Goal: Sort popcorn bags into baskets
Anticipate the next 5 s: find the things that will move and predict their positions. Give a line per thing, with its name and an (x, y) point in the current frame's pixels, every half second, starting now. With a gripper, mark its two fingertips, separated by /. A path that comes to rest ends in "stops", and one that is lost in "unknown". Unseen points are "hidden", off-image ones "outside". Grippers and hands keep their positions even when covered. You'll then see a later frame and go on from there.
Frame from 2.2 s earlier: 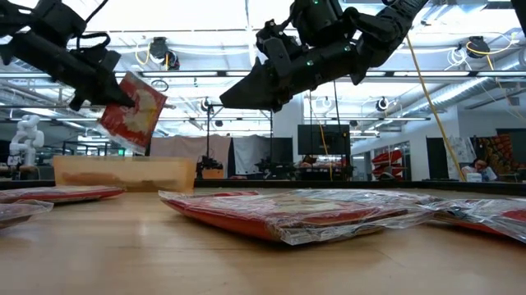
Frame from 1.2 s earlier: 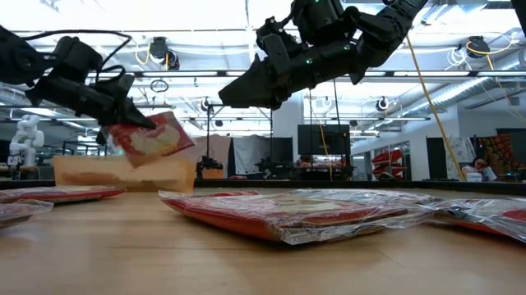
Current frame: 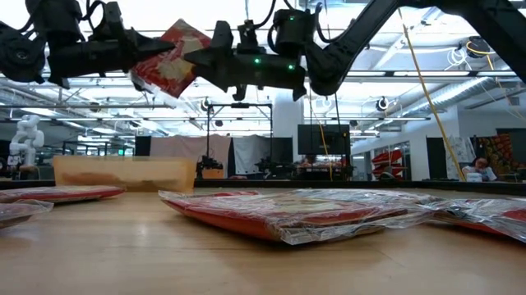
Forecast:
red popcorn bag: (173, 60) (172, 52) (173, 57) (169, 74) (167, 96) (171, 96) (171, 98) (167, 122) (162, 146) (159, 163) (157, 175)
robot's left gripper: (175, 47)/(175, 45) (171, 42)/(170, 40) (174, 47)/(173, 43) (174, 60)/(169, 47) (173, 73)/(167, 56) (175, 91)/(170, 76) (173, 90)/(172, 88) (160, 112)/(161, 110) (160, 139)/(162, 136) (153, 148)/(161, 142) (143, 160)/(154, 153)
robot's right gripper: (183, 60)/(191, 71) (188, 60)/(197, 71) (191, 59)/(191, 59) (187, 76)/(187, 77) (189, 91)/(189, 91) (193, 91)/(193, 92) (198, 90)/(200, 95) (205, 77)/(210, 87) (198, 64)/(204, 75) stops

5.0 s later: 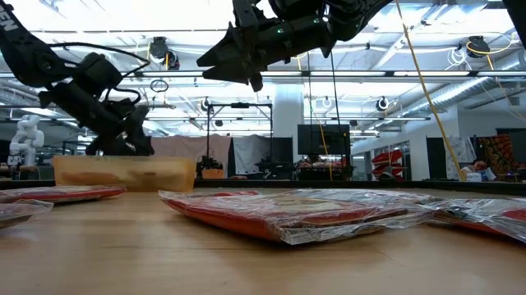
red popcorn bag: (284, 216) (284, 216) (284, 216) (284, 216) (284, 216) (284, 216) (284, 216) (284, 216) (273, 207) (254, 193) (236, 178)
robot's left gripper: (143, 160)/(154, 153) (139, 161)/(145, 159) (135, 151)/(136, 151) (132, 177)/(133, 177) (139, 179)/(140, 179) (137, 157)/(138, 157) (166, 119)/(166, 119) (179, 98)/(177, 95) (177, 152)/(152, 135) (188, 211)/(177, 199) (195, 167)/(195, 167)
robot's right gripper: (198, 64)/(204, 75) (199, 66)/(204, 77) (200, 69)/(205, 79) (201, 70)/(205, 80) (201, 70)/(205, 80) (222, 102)/(228, 112) (301, 150)/(307, 157) (328, 158)/(336, 160) (327, 171)/(327, 169) (323, 175)/(320, 169) (303, 163)/(304, 157)

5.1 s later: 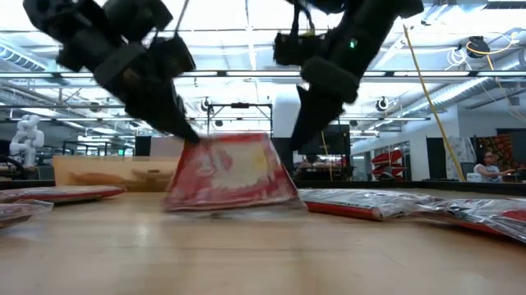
red popcorn bag: (233, 175) (211, 126) (205, 129) (197, 135) (207, 128) (216, 108) (224, 88) (225, 79) (200, 78) (145, 96) (127, 120)
robot's left gripper: (198, 141)/(197, 141) (190, 78)/(190, 78) (193, 84)/(193, 84) (193, 89)/(193, 89) (190, 76)/(190, 75) (174, 76)/(173, 66) (204, 75)/(203, 63) (222, 78)/(221, 70) (195, 72)/(195, 71) (140, 88)/(140, 88) (127, 116)/(128, 116)
robot's right gripper: (298, 149)/(301, 144) (251, 95)/(260, 104) (240, 112)/(248, 120) (190, 130)/(208, 131) (206, 117)/(207, 117) (211, 76)/(211, 77) (229, 72)/(229, 73) (230, 69)/(230, 69) (234, 70)/(238, 76) (250, 94)/(256, 97) (258, 106)/(262, 107)

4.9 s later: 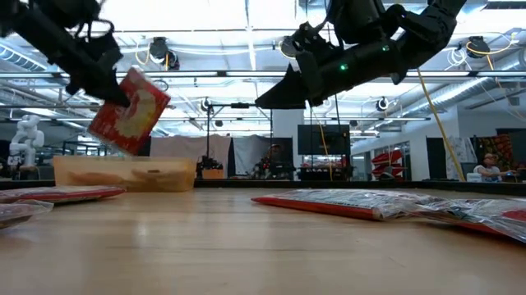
red popcorn bag: (129, 112) (120, 141) (113, 158) (107, 173) stops
red popcorn bag: (342, 203) (342, 203) (342, 203) (342, 203) (342, 203) (342, 203) (342, 203) (342, 203) (334, 202) (313, 200) (305, 198)
robot's left gripper: (128, 107)/(130, 106) (121, 130)/(124, 129) (103, 133)/(114, 132) (113, 133)/(126, 132) (111, 168)/(117, 169) (130, 148)/(136, 148) (175, 103)/(176, 100) (214, 100)/(211, 92) (242, 128)/(241, 126) (225, 173)/(219, 176) (221, 184)/(211, 190)
robot's right gripper: (257, 104)/(261, 106) (257, 102)/(261, 105) (254, 95)/(259, 97) (254, 93)/(259, 96) (253, 89)/(259, 95) (255, 97)/(262, 102) (290, 148)/(294, 156) (374, 165)/(367, 172) (422, 199)/(411, 196) (363, 195)/(361, 192) (345, 190)/(345, 188)

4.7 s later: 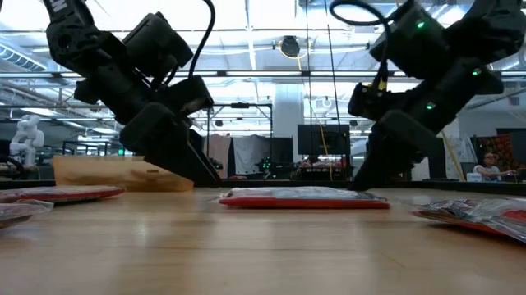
red popcorn bag: (303, 198) (306, 198) (306, 198) (304, 193) (302, 183) (297, 175) (287, 172) (281, 190) (279, 195) (279, 190) (277, 163)
robot's left gripper: (220, 181)/(212, 181) (227, 192)/(216, 204) (219, 207)/(215, 209) (239, 186)/(239, 186) (246, 175)/(246, 175) (246, 151)/(246, 151) (245, 151)/(245, 151) (249, 145)/(249, 145) (243, 174)/(242, 174) (237, 204)/(237, 204) (236, 147)/(236, 147)
robot's right gripper: (354, 195)/(354, 193) (342, 189)/(343, 188) (331, 179)/(333, 179) (344, 142)/(340, 147) (383, 168)/(361, 151) (387, 200)/(362, 181) (357, 183)/(347, 172) (318, 153)/(318, 149) (355, 182)/(335, 158) (338, 202)/(317, 178) (315, 170)/(314, 169)

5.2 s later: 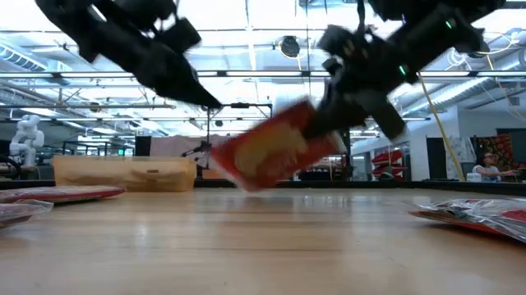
red popcorn bag: (275, 147) (271, 79) (257, 24) (239, 1) (226, 0) (214, 0) (197, 7) (189, 51) (171, 104) (155, 121) (150, 129)
robot's left gripper: (222, 109)/(221, 109) (202, 107)/(201, 102) (210, 54)/(210, 44) (207, 16)/outside outside outside (177, 2)/(177, 1) (185, 48)/(184, 47) (168, 95)/(169, 94) (153, 112)/(154, 111) (148, 123)/(149, 122)
robot's right gripper: (307, 136)/(306, 134) (298, 68)/(298, 69) (281, 13)/(281, 14) outside outside outside (210, 60)/(218, 65) (253, 119)/(259, 118) (290, 104)/(294, 106) (309, 105)/(312, 106) (309, 104)/(312, 106)

